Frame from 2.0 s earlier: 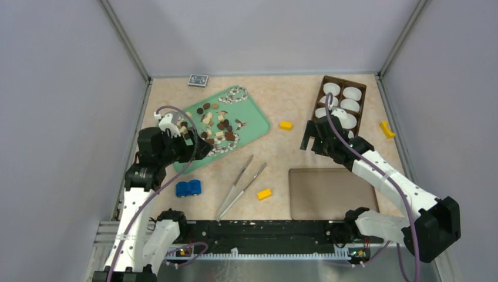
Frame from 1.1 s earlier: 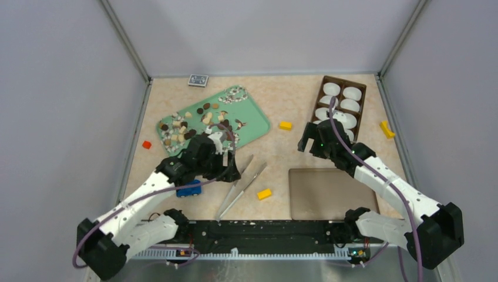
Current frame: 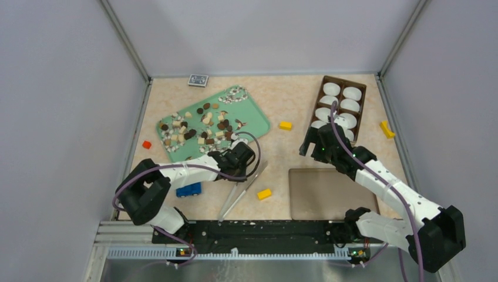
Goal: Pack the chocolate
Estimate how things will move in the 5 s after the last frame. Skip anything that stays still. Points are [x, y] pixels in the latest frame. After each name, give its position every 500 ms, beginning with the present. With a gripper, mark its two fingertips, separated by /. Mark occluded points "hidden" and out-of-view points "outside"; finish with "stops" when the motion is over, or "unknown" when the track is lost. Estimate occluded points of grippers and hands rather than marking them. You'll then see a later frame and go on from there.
metal tongs: [242, 187] [250, 174] [263, 157] [263, 171] [258, 183] [265, 175] [259, 181] [249, 187] [259, 181] stops
yellow brick: [265, 194] [265, 194] [265, 194] [265, 194] [264, 195] [264, 195] [260, 198] [252, 208] stops
robot's left gripper: [240, 178]/[243, 178] [246, 162]/[246, 162] [249, 146]/[249, 146] [251, 165]/[252, 165] [242, 180]/[242, 179] [251, 171]/[251, 171] [248, 173]/[248, 173] [232, 187]/[232, 187] [246, 176]/[260, 164] [215, 156]/[231, 141] [190, 169]/[209, 153]
robot's right gripper: [302, 148]/[323, 154] [304, 147]/[326, 153] [305, 146]/[327, 152] [306, 155]/[328, 160] [303, 160]/[325, 165] [302, 162]/[323, 166] [302, 166]/[323, 170] [298, 167]/[319, 171] [295, 167]/[315, 166] [270, 181]/[289, 170] [256, 192]/[273, 178]

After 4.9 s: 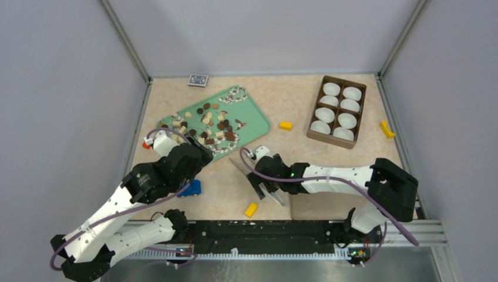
metal tongs: [260, 180] [260, 180] [261, 180] [263, 183] [271, 174] [277, 155] [277, 152] [272, 149] [267, 146] [262, 145] [257, 145]
robot's left gripper: [191, 167]/[210, 151] [192, 170]/[211, 155] [193, 169]/[213, 155] [193, 168]/[214, 155] [191, 159]/[211, 146] [163, 161]/[179, 143] [165, 168]/[178, 151] [174, 164]/[187, 148] [182, 161]/[196, 147] [176, 152]/[192, 139] [174, 150]/[191, 138]
robot's right gripper: [257, 189]/[275, 176] [253, 187]/[267, 177] [251, 185]/[263, 177] [260, 184]/[263, 182] [265, 175]/[269, 173] [273, 154]/[277, 153] [273, 153]/[277, 151] [273, 153]/[277, 151] [264, 148]/[268, 146] [258, 149]/[266, 143] [256, 151]/[264, 144]

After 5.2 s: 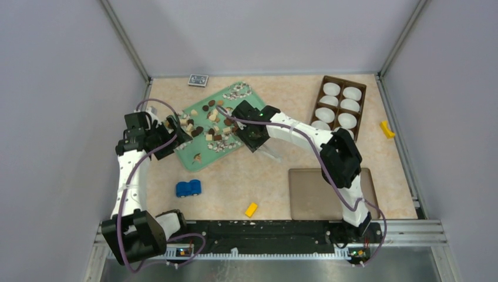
metal tongs: [256, 145] [261, 142] [266, 138] [313, 120] [344, 106] [345, 100] [341, 99] [339, 100] [338, 101] [339, 98] [340, 93]
brown rectangular chocolate: [236, 131] [240, 126] [244, 121] [301, 100] [338, 90] [339, 88] [334, 89] [332, 90] [331, 90] [332, 89] [335, 87]
robot's right gripper: [254, 149]/[260, 143] [255, 148]/[259, 144] [263, 141]/[267, 138] [307, 120]/[313, 119] [344, 105]/[350, 106] [340, 100]/[346, 101] [337, 103]/[343, 104] [335, 102]/[340, 103] [332, 103]/[340, 104] [335, 95]/[340, 97] [336, 93]/[341, 94]

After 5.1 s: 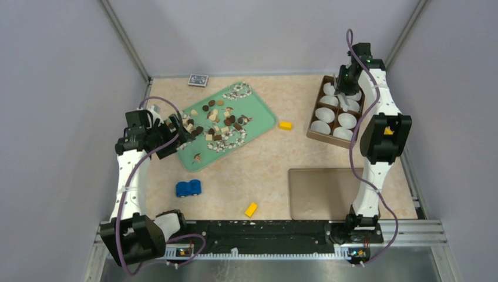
metal tongs: [341, 92] [340, 96] [338, 97] [316, 106] [280, 125] [261, 141] [255, 139] [256, 137] [286, 121] [327, 106] [334, 111]
small brown chocolate: [237, 126] [237, 126] [237, 126] [237, 126] [237, 126] [237, 126] [237, 126] [239, 122] [274, 104] [322, 88] [329, 96]
robot's right gripper: [335, 94]/[341, 95] [335, 98]/[340, 99] [334, 99]/[341, 100] [319, 96]/[323, 96] [271, 132]/[275, 131] [257, 145]/[263, 141] [250, 141]/[257, 137] [250, 141]/[254, 138] [271, 120]/[277, 119] [330, 107]/[336, 108] [332, 114]/[337, 115]

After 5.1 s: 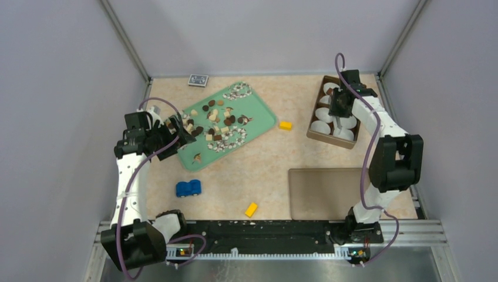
metal tongs: [335, 112] [331, 109] [317, 102] [289, 107] [263, 127] [257, 132] [253, 134] [254, 131] [290, 114] [337, 105] [358, 102]
small brown chocolate: [229, 122] [229, 122] [229, 122] [229, 122] [229, 122] [229, 122] [229, 122] [236, 116] [279, 92] [333, 86] [357, 90]
robot's right gripper: [332, 114]/[337, 115] [331, 111]/[337, 112] [333, 108]/[336, 109] [286, 107]/[289, 106] [258, 136]/[263, 133] [254, 136]/[260, 133] [249, 134]/[255, 131] [251, 133]/[256, 130] [282, 111]/[288, 110] [354, 103]/[360, 105] [353, 104]/[359, 107]

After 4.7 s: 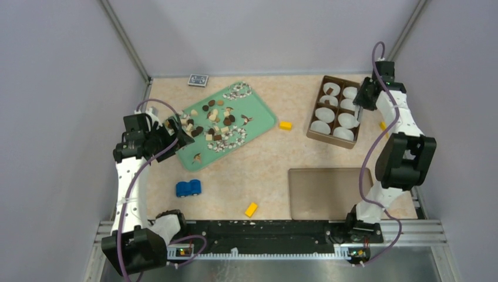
metal tongs: [359, 104] [357, 100] [355, 104] [355, 104] [340, 102] [320, 101] [268, 137] [257, 141] [251, 137] [244, 133] [252, 132]
robot's right gripper: [356, 104]/[361, 106] [354, 98]/[360, 101] [351, 105]/[356, 108] [349, 105]/[356, 108] [356, 92]/[361, 94] [329, 100]/[332, 101] [258, 139]/[262, 137] [254, 139]/[259, 136] [246, 138]/[251, 134] [241, 135]/[247, 131] [243, 133]/[246, 130]

